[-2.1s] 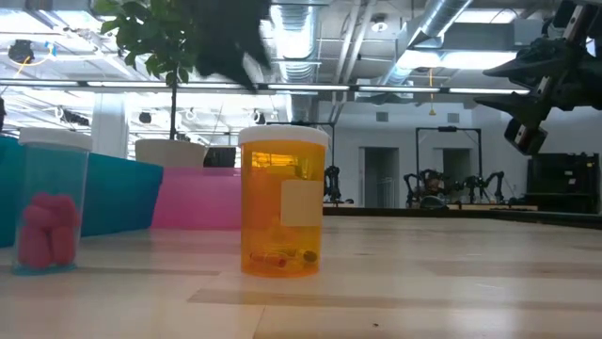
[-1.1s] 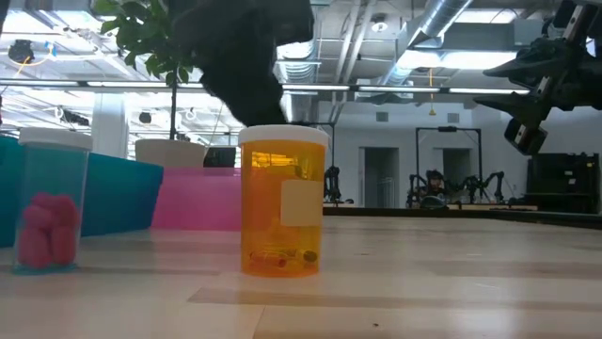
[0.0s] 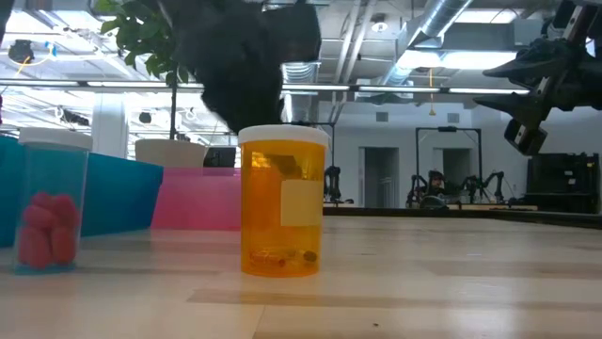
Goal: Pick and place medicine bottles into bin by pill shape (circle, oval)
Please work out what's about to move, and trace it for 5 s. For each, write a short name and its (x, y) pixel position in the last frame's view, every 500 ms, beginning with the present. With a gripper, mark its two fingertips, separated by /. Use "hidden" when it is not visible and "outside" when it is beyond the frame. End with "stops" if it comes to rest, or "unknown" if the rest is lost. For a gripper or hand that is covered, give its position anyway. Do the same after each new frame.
robot's left gripper: (294, 177)/(294, 175) (194, 38)/(197, 26) outside outside outside outside outside (188, 9)/outside (126, 130)/(78, 84) (84, 144)/(33, 120) (91, 154)/(35, 133)

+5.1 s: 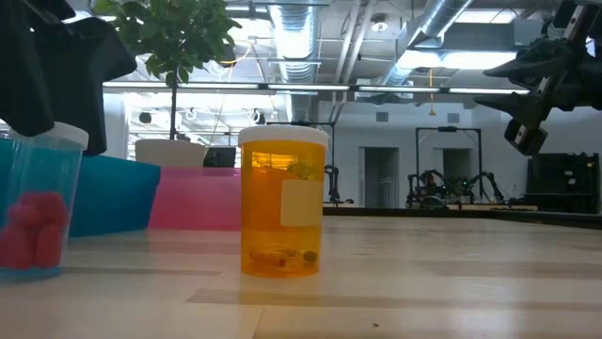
clear blue bottle with red pills: (38, 202) (71, 139) (104, 77) (124, 75) (115, 144) hidden hidden hidden hidden hidden hidden
robot's left gripper: (91, 154)/(30, 132) (77, 165)/(34, 154) (154, 47)/(149, 27) (135, 54)/(139, 50) (118, 134)/(121, 132) (128, 168)/(130, 167) (126, 182)/(127, 183) (120, 185)/(122, 187) (124, 170)/(127, 170) (181, 95)/(188, 74) (326, 43)/outside

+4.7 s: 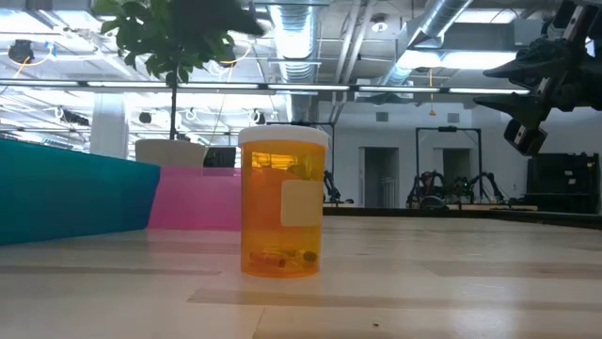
orange pill bottle with white cap: (282, 202) (282, 202) (282, 202) (282, 202) (282, 202) (256, 126) (145, 27) (8, 40) (14, 126) hidden hidden
robot's left gripper: (263, 35)/outside (359, 57)/outside (311, 141)/(291, 102) (308, 146)/(284, 122) (299, 174)/(270, 157) (301, 163)/(294, 147) (145, 9)/outside (3, 19)/outside (20, 100)/outside (5, 151)/outside (15, 168)/outside

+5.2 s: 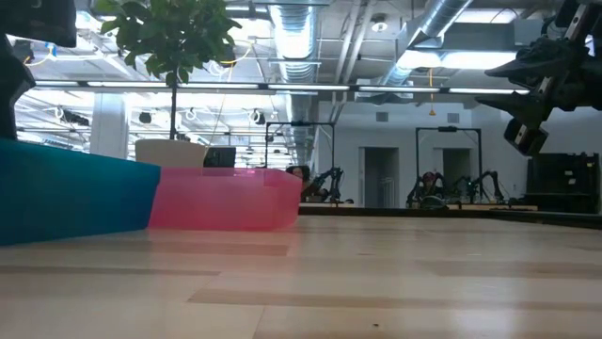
robot's left gripper: (9, 170)/outside (12, 129)/outside outside outside outside outside (72, 4)/outside (66, 30)/outside stops
robot's right gripper: (487, 80)/(479, 102) (487, 80)/(479, 102) (493, 12)/(481, 36) outside outside (533, 2)/(503, 23) (494, 56)/(476, 73) (492, 72)/(475, 90) stops

